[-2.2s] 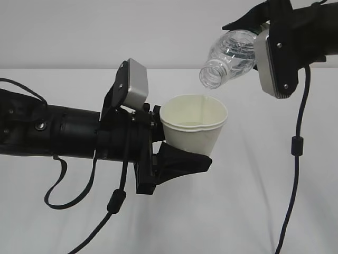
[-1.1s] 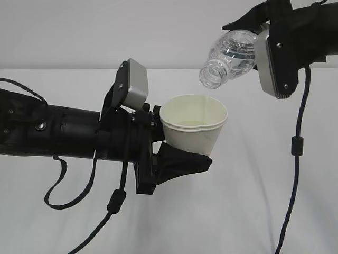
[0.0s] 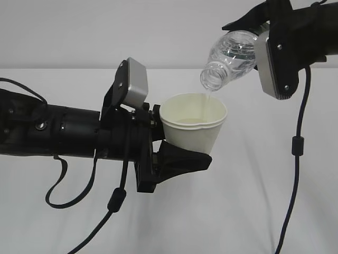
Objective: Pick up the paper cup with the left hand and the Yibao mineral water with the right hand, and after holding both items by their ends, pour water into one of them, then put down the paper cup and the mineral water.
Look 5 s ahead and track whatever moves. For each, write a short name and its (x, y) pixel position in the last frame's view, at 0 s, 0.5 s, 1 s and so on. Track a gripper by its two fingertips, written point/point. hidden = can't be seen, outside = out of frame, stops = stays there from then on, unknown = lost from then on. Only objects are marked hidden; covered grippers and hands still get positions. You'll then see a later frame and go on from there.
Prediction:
robot's left gripper: (199, 137)/(207, 160) (199, 137)/(207, 160) (200, 137)/(208, 160) (200, 137)/(208, 160) (204, 140)/(212, 164) (204, 140)/(212, 165) (204, 140)/(212, 165) (204, 140)/(212, 165) (204, 140)/(212, 165) (204, 140)/(212, 165) (203, 138)/(212, 161)

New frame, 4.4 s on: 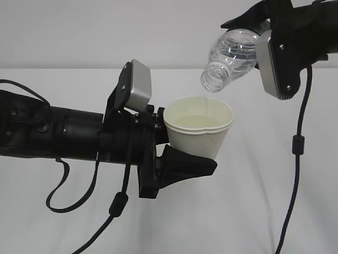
clear water bottle with green label: (239, 51) (239, 52) (239, 52) (239, 52) (239, 53) (239, 53) (238, 53) (237, 52) (236, 43) (235, 32) (234, 22)
robot's right gripper: (233, 54)/(227, 29) (233, 55)/(226, 29) (233, 54)/(226, 29) (233, 54)/(226, 29) (233, 54)/(226, 29) (233, 54)/(226, 29) (233, 54)/(226, 29) (231, 55)/(224, 29) (228, 56)/(223, 29) (225, 57)/(224, 29) (219, 50)/(224, 23)

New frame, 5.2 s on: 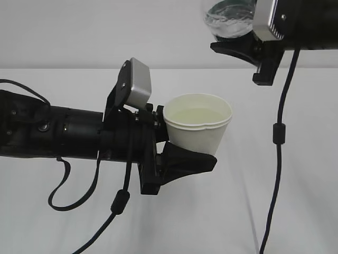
clear water bottle with green label: (234, 15) (238, 6) (242, 3) (246, 1) (250, 0) (257, 0) (264, 1) (277, 1) (292, 2) (307, 2) (321, 2)
robot's right gripper: (217, 47)/(223, 20) (216, 33)/(226, 8) (217, 26)/(230, 4) (222, 25)/(237, 8) (227, 20)/(243, 7) (234, 20)/(252, 9) (242, 23)/(260, 12) (249, 24)/(268, 14) (268, 21)/(288, 13) (284, 20)/(305, 12) (299, 18)/(320, 12)

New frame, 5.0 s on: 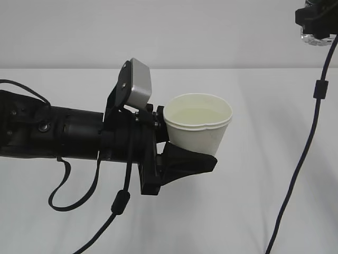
clear water bottle with green label: (322, 2) (318, 9) (309, 25) (301, 30) (295, 33) (296, 32) (302, 39) (315, 48) (319, 55) (314, 62) (308, 69)
robot's right gripper: (300, 18)/(321, 12) (296, 24)/(316, 20) (286, 42)/(305, 38) (276, 54)/(294, 50) (275, 48)/(293, 44) (274, 44)/(292, 40) (281, 50)/(299, 48) (289, 62)/(309, 59) (295, 69)/(316, 66) (291, 76)/(310, 74) (285, 85)/(304, 83)

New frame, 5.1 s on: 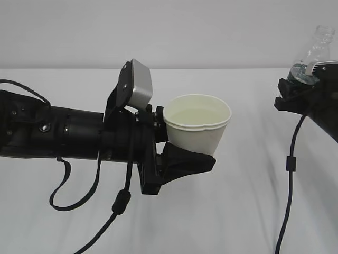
clear water bottle with green label: (306, 71) (299, 76) (292, 81) (285, 90) (282, 95) (281, 97) (281, 97) (280, 97) (277, 97) (275, 97) (274, 97)
robot's right gripper: (284, 85)/(302, 83) (279, 88)/(297, 86) (273, 89)/(290, 88) (268, 99)/(285, 97) (265, 108)/(281, 106) (265, 108)/(281, 106) (265, 109)/(280, 107) (262, 109)/(278, 108) (257, 110)/(274, 108) (251, 120)/(274, 116) (251, 122)/(274, 117)

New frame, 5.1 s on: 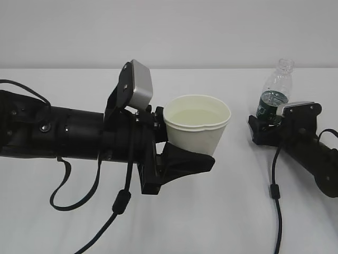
robot's right gripper: (251, 122)/(274, 118) (254, 106)/(278, 102) (255, 106)/(278, 101) (257, 106)/(281, 101) (260, 113)/(285, 108) (267, 111)/(293, 106) (275, 107)/(303, 101) (283, 104)/(311, 98) (292, 105)/(322, 99) (301, 96)/(334, 90) (316, 85)/outside

